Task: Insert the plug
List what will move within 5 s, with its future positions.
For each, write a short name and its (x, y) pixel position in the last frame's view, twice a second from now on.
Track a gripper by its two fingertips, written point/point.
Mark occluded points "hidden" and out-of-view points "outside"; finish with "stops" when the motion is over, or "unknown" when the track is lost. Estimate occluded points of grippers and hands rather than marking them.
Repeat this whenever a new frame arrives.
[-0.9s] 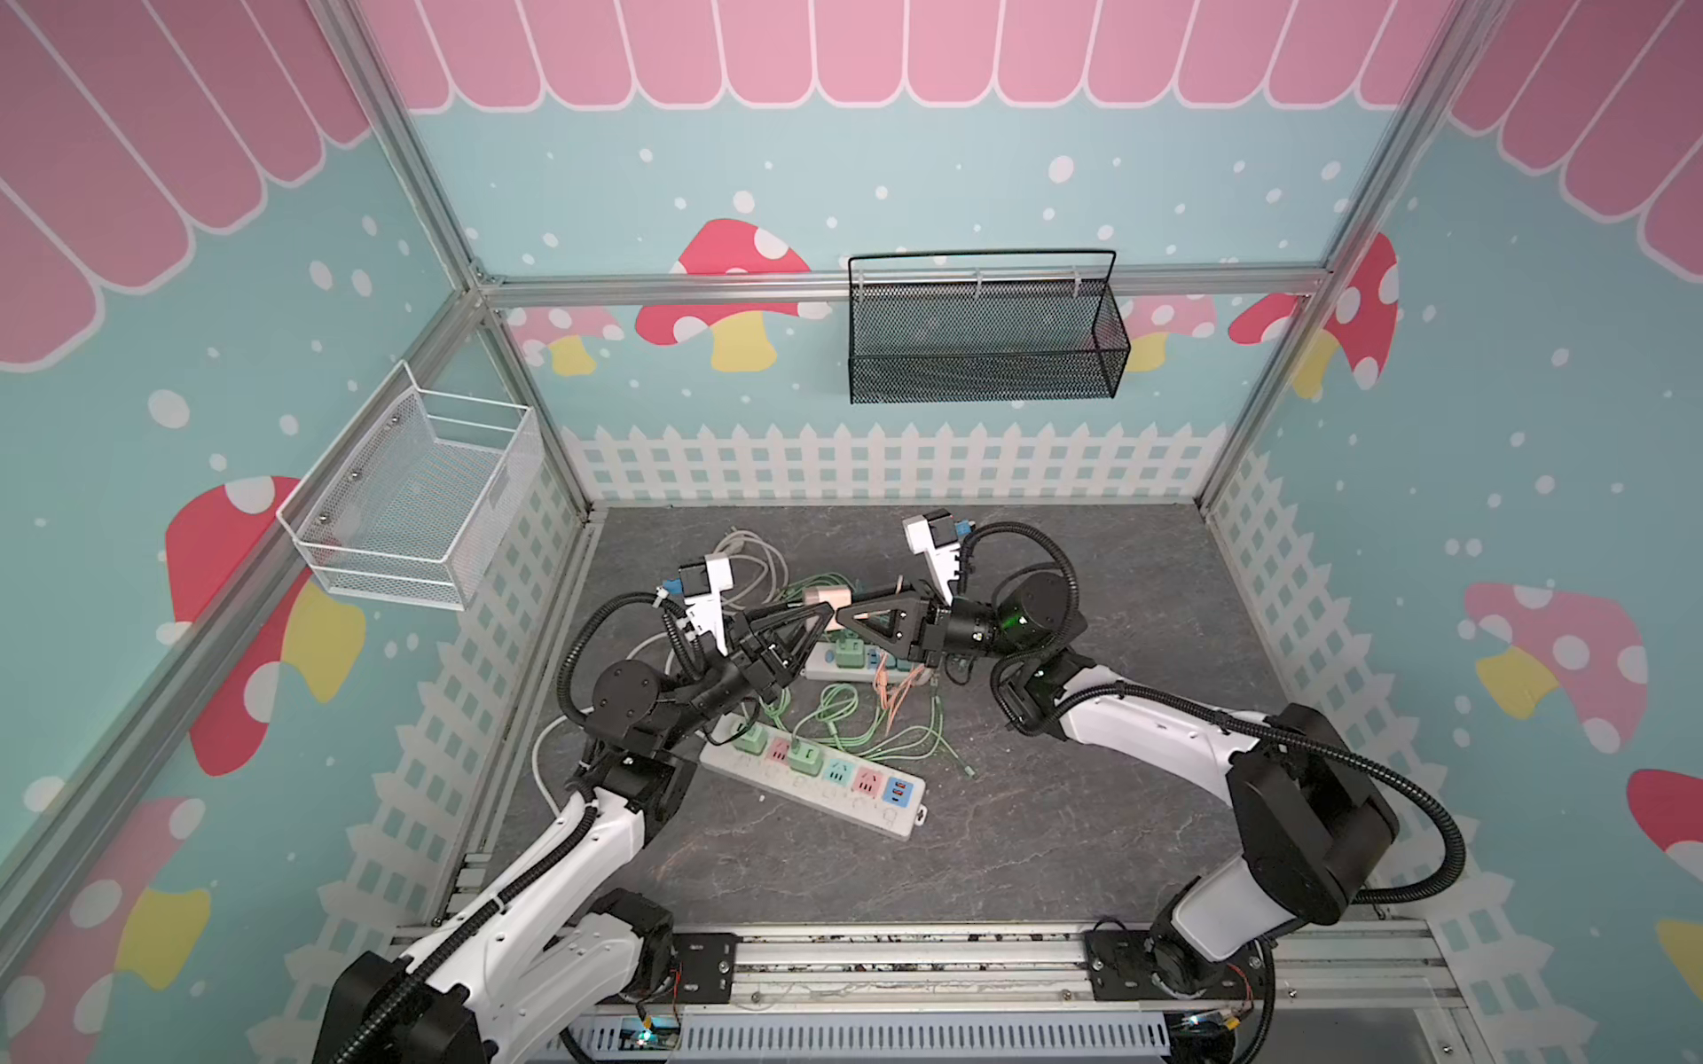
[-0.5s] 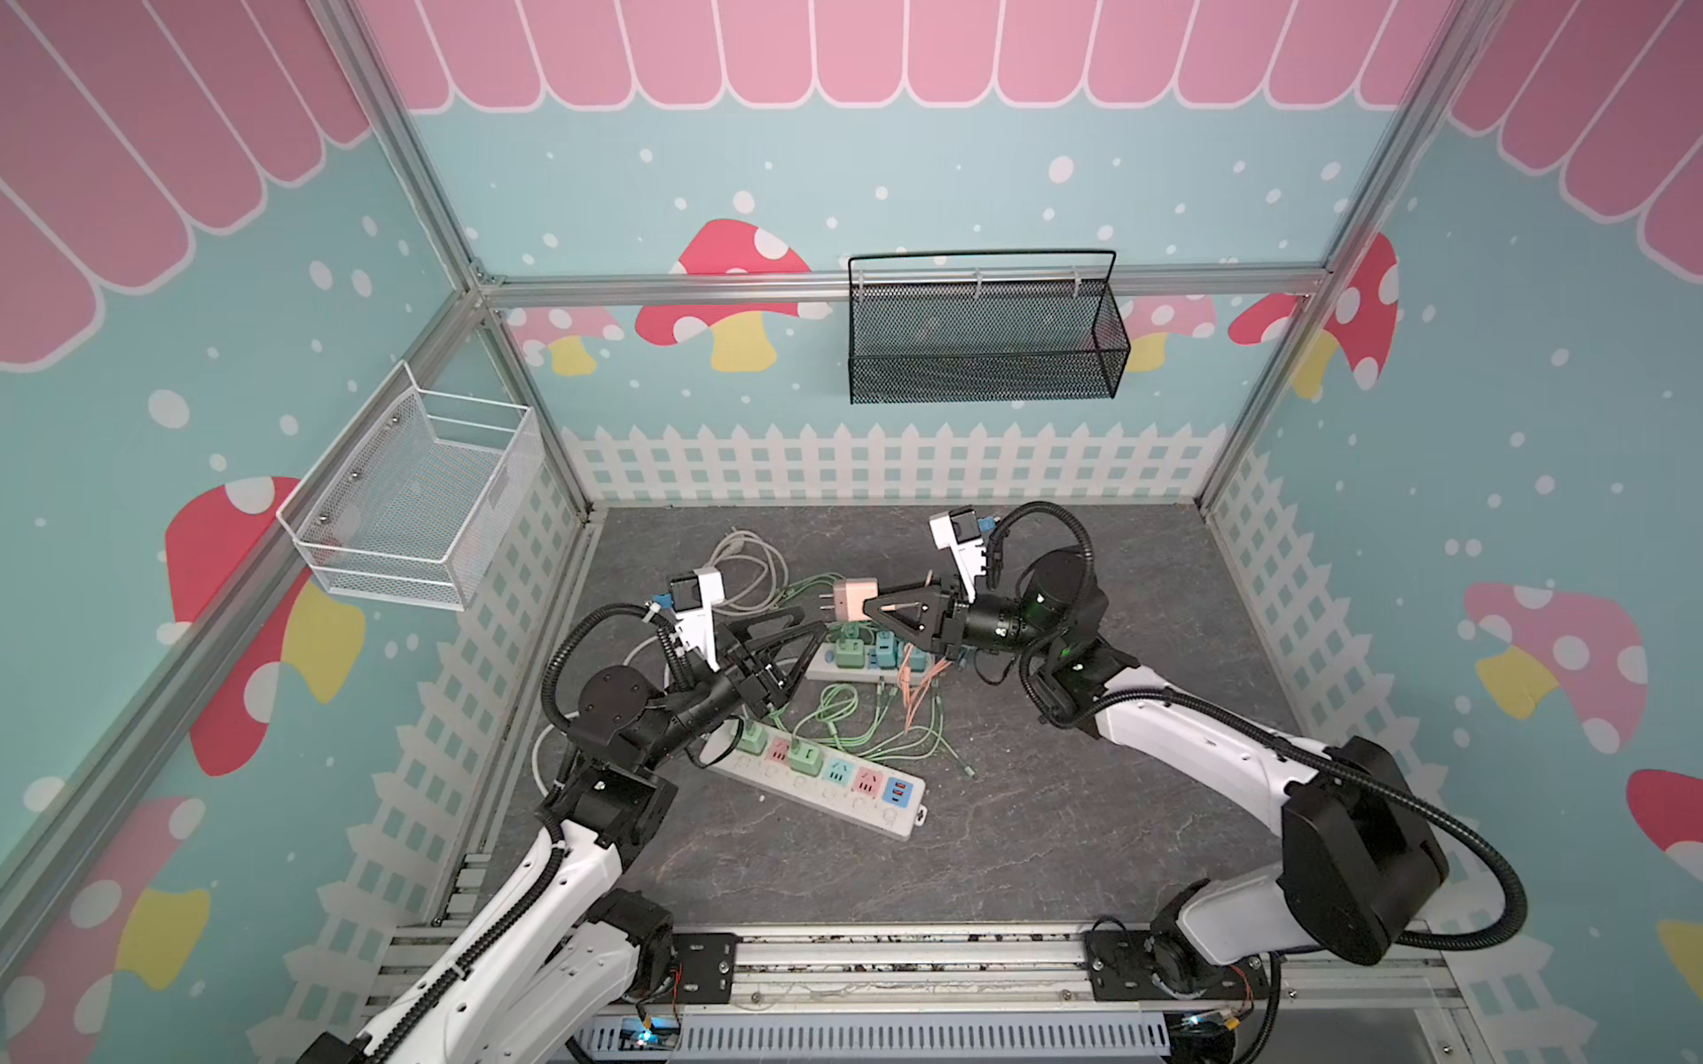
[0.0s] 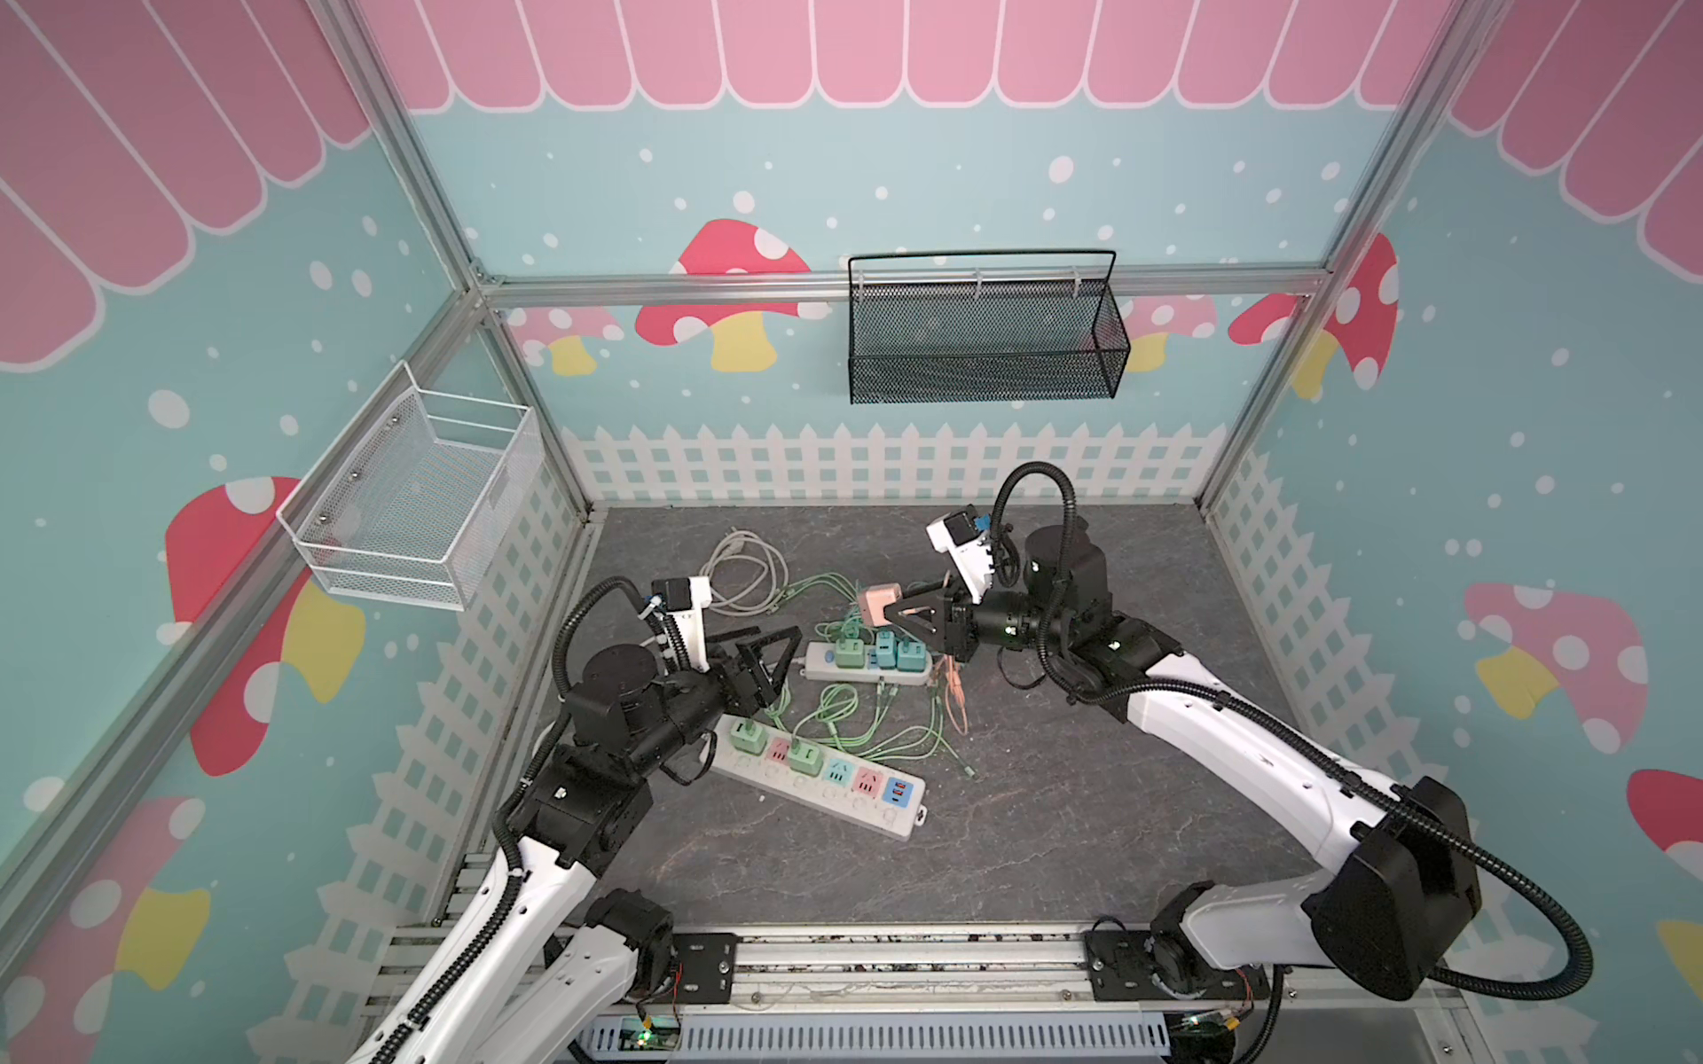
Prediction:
peach plug with orange cable: (881, 604) (897, 641) (878, 705) (873, 731) (870, 758) (868, 766) (868, 771) (868, 773) hidden hidden hidden
robot's left gripper: (761, 632)/(797, 633) (709, 681)/(747, 666) (698, 728)/(724, 714) (705, 756)/(725, 744) (708, 771)/(726, 761) stops
robot's right gripper: (887, 609)/(896, 601) (903, 649)/(913, 638) (886, 713)/(893, 700) (880, 737)/(888, 724) (878, 765)/(885, 751) (874, 773)/(882, 759) (875, 775)/(882, 760) (872, 776)/(879, 761) stops

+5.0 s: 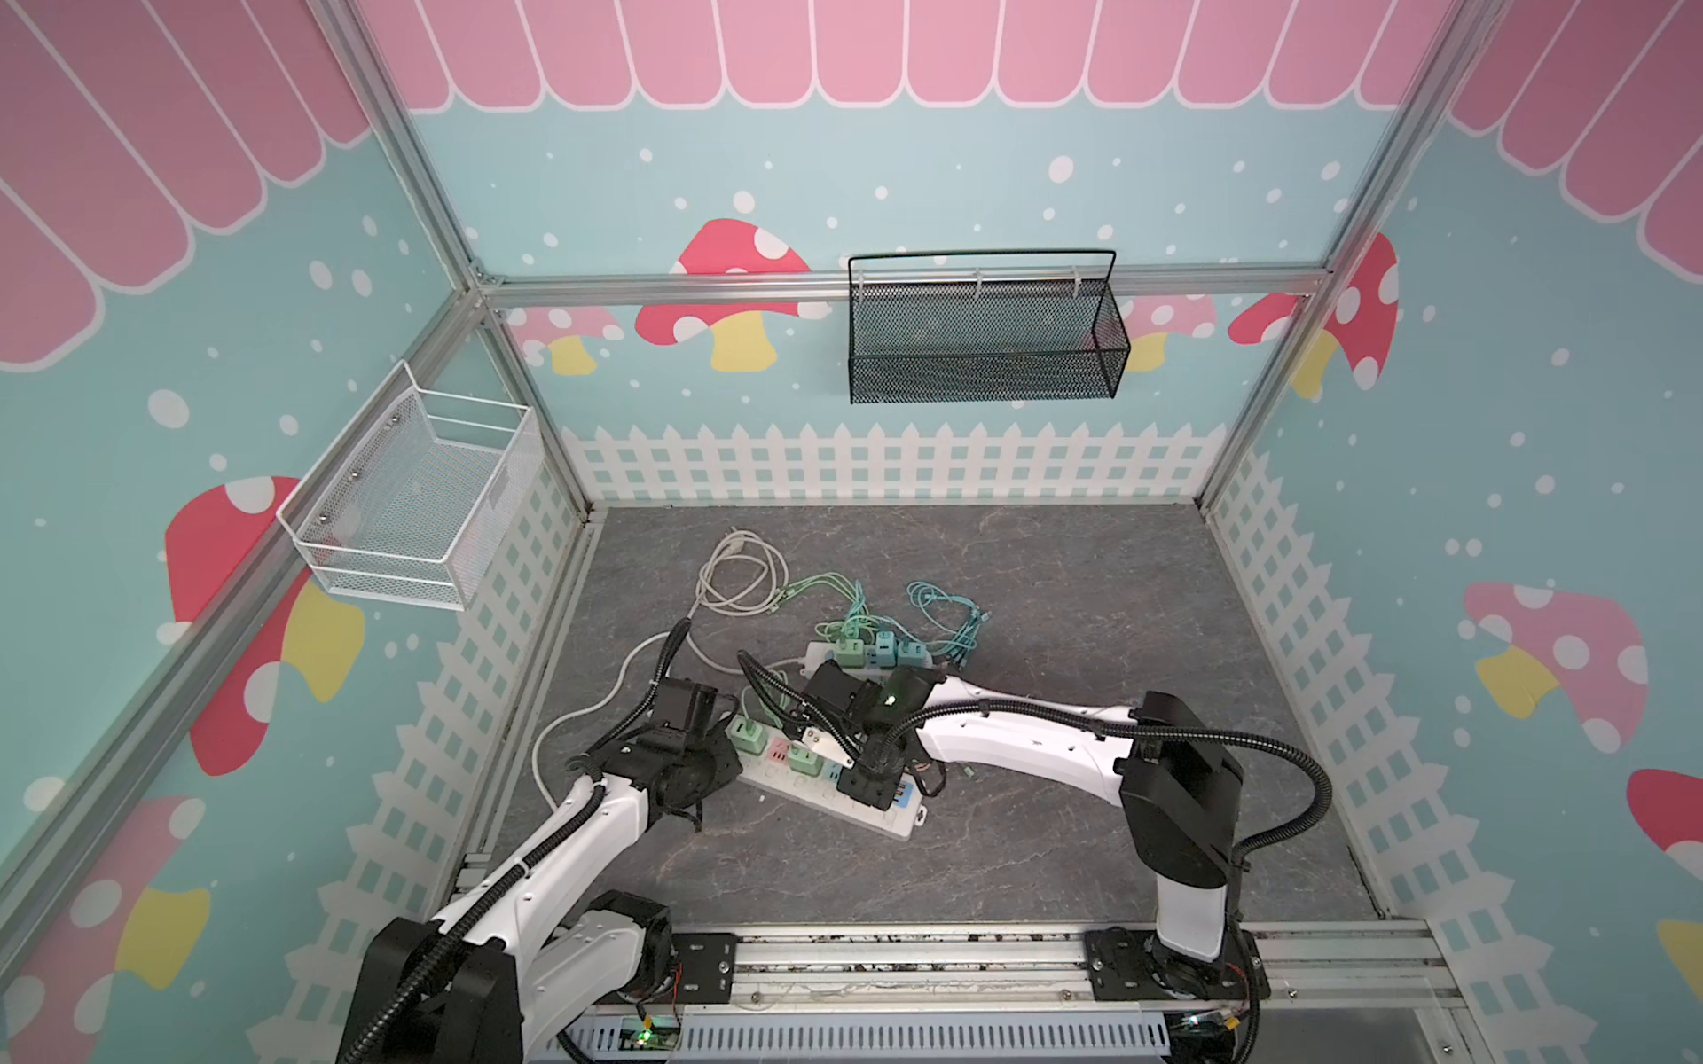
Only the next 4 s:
robot's left gripper: (711, 770)/(727, 761) (710, 759)/(726, 749) (707, 730)/(726, 715) (693, 703)/(722, 681) (672, 664)/(714, 641) (648, 647)/(699, 630) (657, 647)/(710, 636) (655, 635)/(715, 627) (653, 631)/(716, 622)
robot's right gripper: (865, 785)/(872, 768) (864, 785)/(872, 768) (864, 804)/(884, 763) (877, 839)/(898, 786) (871, 733)/(902, 674) (1014, 590)/(1084, 566) (1109, 653)/(1180, 655) stops

